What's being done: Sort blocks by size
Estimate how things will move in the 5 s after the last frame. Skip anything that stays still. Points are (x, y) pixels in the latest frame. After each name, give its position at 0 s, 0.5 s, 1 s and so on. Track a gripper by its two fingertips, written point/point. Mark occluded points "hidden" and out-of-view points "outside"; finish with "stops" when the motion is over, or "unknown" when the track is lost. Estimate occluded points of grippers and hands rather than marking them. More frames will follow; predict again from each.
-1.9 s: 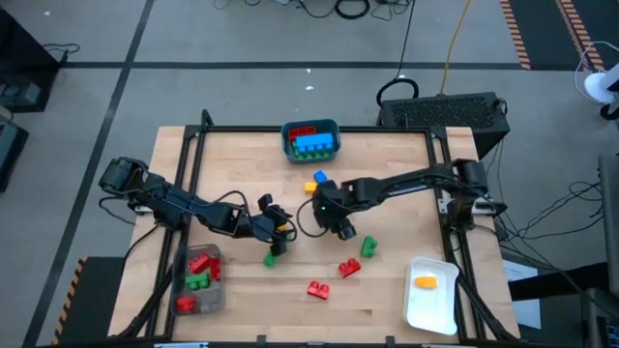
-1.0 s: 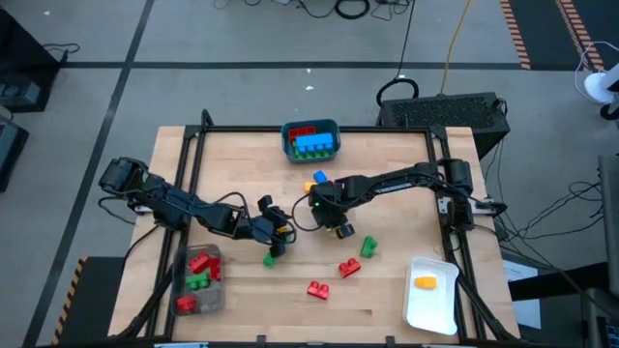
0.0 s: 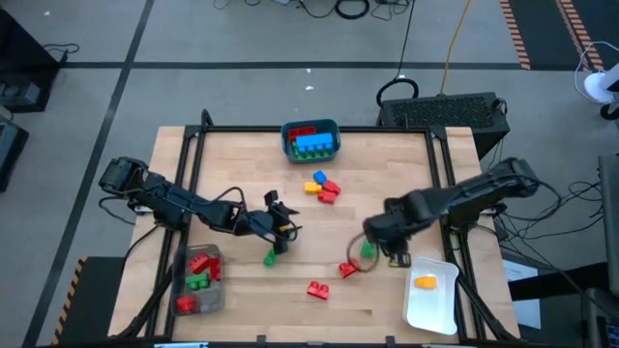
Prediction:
red two-stud block: (349, 267) (349, 267) (349, 267) (349, 267) (349, 267) (349, 267) (349, 266) (342, 262) (327, 253) (281, 259) (235, 264)
robot's left gripper: (300, 214)/(302, 227) (305, 212)/(307, 225) (323, 236)/(322, 250) (345, 251)/(343, 273) (349, 255)/(352, 277) (348, 256)/(352, 276) (347, 260)/(350, 273) (343, 259)/(345, 270) (324, 248)/(326, 259) (273, 247)/(276, 259) (222, 257)/(226, 269)
robot's right gripper: (391, 247)/(391, 238) (418, 277)/(419, 267) (424, 295)/(428, 284) (413, 285)/(420, 273) (407, 283)/(415, 270) (407, 283)/(414, 270) (408, 280)/(415, 268) (403, 275)/(410, 262) (390, 262)/(397, 249) (375, 243)/(383, 232) (364, 235)/(372, 224)

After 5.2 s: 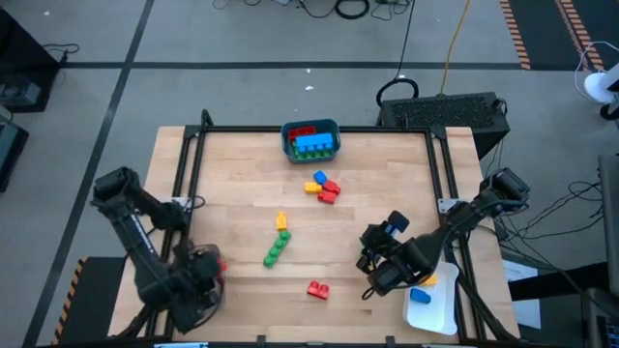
red two-stud block: (217, 266) (200, 270) (200, 270) (199, 270) hidden (199, 270) (199, 270) (199, 270) (199, 270) (199, 270) hidden
red two-stud block: (318, 290) (318, 290) (318, 290) (318, 290) (318, 290) (318, 290) (317, 288) (317, 287) (308, 285) (275, 281) hidden
robot's left gripper: (210, 262)/(215, 273) (195, 267)/(202, 280) (197, 263)/(206, 283) (238, 264)/(242, 286) (287, 264)/(286, 288) (313, 273)/(308, 295) (322, 282)/(315, 302) (321, 284)/(318, 297) (312, 278)/(309, 290) (265, 271)/(265, 283) (216, 272)/(217, 284)
robot's right gripper: (361, 237)/(369, 226) (358, 240)/(366, 229) (360, 249)/(368, 237) (360, 250)/(368, 239) (360, 254)/(367, 242) (360, 255)/(367, 243) stops

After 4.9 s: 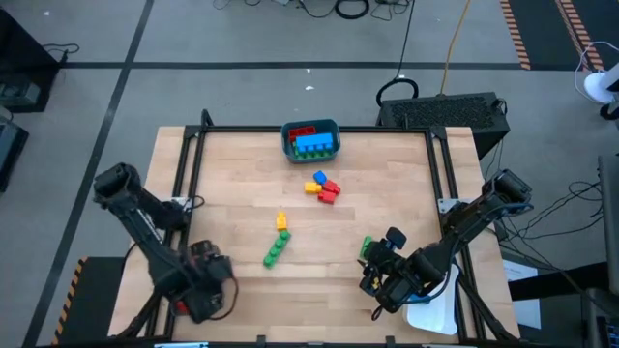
green two-stud block: (368, 246) (368, 246) (368, 246) hidden hidden hidden (368, 246) hidden (368, 247) (346, 243) (347, 243)
robot's left gripper: (222, 268)/(224, 280) (201, 277)/(203, 290) (204, 281)/(206, 295) (212, 257)/(218, 277) (252, 232)/(257, 252) (297, 211)/(299, 231) (312, 188)/(312, 207) (323, 201)/(322, 220) (326, 216)/(324, 234) (327, 224)/(326, 243) (335, 229)/(330, 248)
robot's right gripper: (359, 259)/(366, 247) (357, 260)/(364, 248) (355, 262)/(362, 250) (352, 250)/(359, 238) (353, 235)/(360, 224) (350, 228)/(356, 217) (348, 221)/(354, 210) (374, 240)/(377, 228) (376, 251)/(379, 241) (337, 230)/(339, 221) (358, 242)/(359, 233)

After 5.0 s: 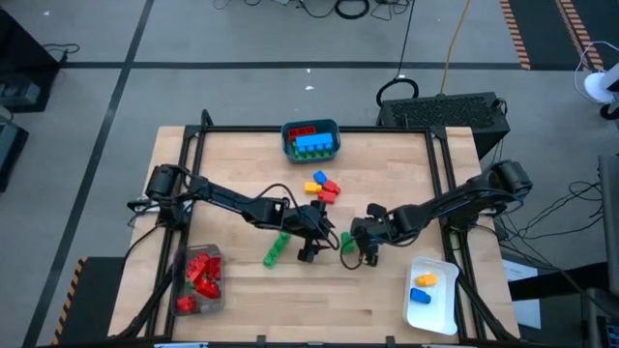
green two-stud block: (347, 243) (330, 241) hidden (341, 241) (343, 241) (342, 245) (339, 251) (334, 253) (332, 257) hidden hidden
robot's left gripper: (335, 229)/(330, 248) (329, 228)/(326, 247) (324, 224)/(326, 242) (343, 232)/(345, 251) (348, 232)/(355, 248) (343, 235)/(349, 252) (340, 237)/(342, 256) (330, 240)/(331, 259) (327, 243)/(328, 262) (327, 243)/(328, 261) (322, 242)/(325, 256)
robot's right gripper: (358, 242)/(359, 233) (325, 237)/(327, 228) (333, 233)/(335, 223) (356, 228)/(360, 220) (364, 238)/(368, 230) (359, 241)/(362, 232) (352, 255)/(350, 242) (340, 261)/(338, 246) (335, 257)/(334, 245) (333, 251)/(333, 246) (331, 247)/(331, 241)

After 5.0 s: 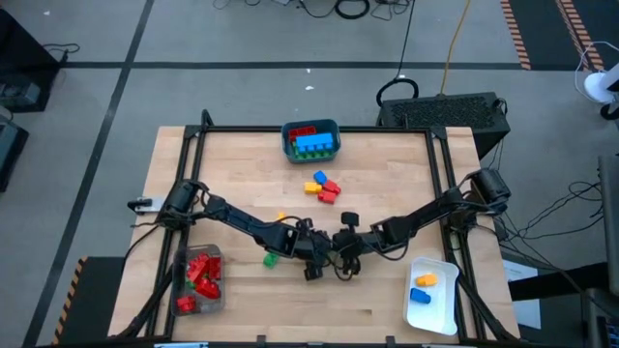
robot's left gripper: (322, 242)/(325, 256) (323, 239)/(325, 250) (310, 226)/(313, 237) (297, 223)/(300, 234) (283, 232)/(286, 243) (256, 244)/(260, 256) (220, 256)/(225, 266) (199, 262)/(206, 273) (191, 267)/(197, 278) (182, 267)/(195, 285) (193, 265)/(205, 285)
robot's right gripper: (331, 247)/(331, 241) (332, 245)/(333, 233) (339, 239)/(341, 228) (344, 239)/(346, 228) (346, 237)/(348, 227) (336, 243)/(338, 232) (315, 240)/(316, 227) (309, 197)/(313, 183) (307, 197)/(309, 184) (283, 240)/(276, 226) (285, 248)/(277, 236)

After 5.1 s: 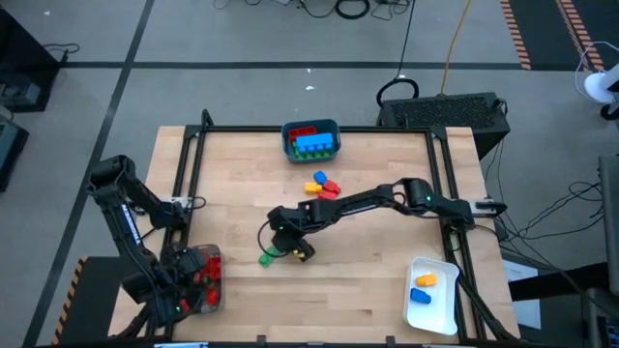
long green block: (275, 249) (273, 249) (269, 245) (263, 240) (262, 238) (261, 234) (269, 209) (299, 177) (305, 143) (309, 132) (309, 131)
robot's left gripper: (196, 263)/(208, 283) (220, 245)/(229, 268) (240, 235)/(248, 257) (246, 230)/(255, 252) (250, 233)/(256, 248) (254, 233)/(257, 242) (257, 212)/(261, 220) (287, 177)/(289, 186) (296, 143)/(298, 151) (301, 131)/(304, 140) (302, 125)/(306, 136)
robot's right gripper: (286, 248)/(278, 237) (284, 246)/(281, 240) (276, 240)/(273, 233) (269, 239)/(266, 231) (269, 239)/(266, 231) (270, 238)/(266, 228) (312, 224)/(309, 210) (337, 232)/(337, 220) (335, 229)/(336, 216) (335, 223)/(337, 212) (330, 201)/(334, 190)

